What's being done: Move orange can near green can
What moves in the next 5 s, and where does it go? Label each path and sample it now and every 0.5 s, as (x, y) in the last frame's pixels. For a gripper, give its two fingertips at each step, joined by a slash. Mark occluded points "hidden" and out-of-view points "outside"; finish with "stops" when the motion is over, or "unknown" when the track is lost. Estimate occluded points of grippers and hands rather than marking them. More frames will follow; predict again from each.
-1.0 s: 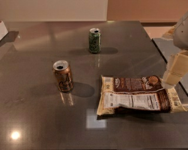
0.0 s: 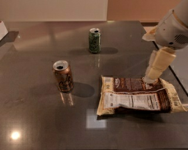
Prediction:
orange soda can: (63, 76) (63, 76) (63, 76) (63, 76) (63, 76) (63, 76) (63, 76) (64, 74) (68, 70) (79, 62) (90, 52)
robot gripper: (148, 81)/(143, 38) (127, 78)/(123, 37) (107, 79)/(104, 38) (88, 85)/(87, 44) (75, 89)/(74, 48) (68, 88)/(68, 52) (63, 87)/(64, 56) (62, 79)/(62, 62) (66, 74)/(67, 58) (76, 64)/(78, 50) (88, 54)/(90, 41)

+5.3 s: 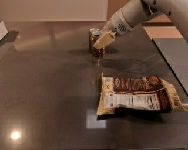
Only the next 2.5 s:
orange soda can: (98, 45) (104, 45) (107, 45) (105, 46) stops
robot gripper: (95, 47)/(98, 34) (102, 46)/(104, 34) (105, 46)/(107, 35) stops

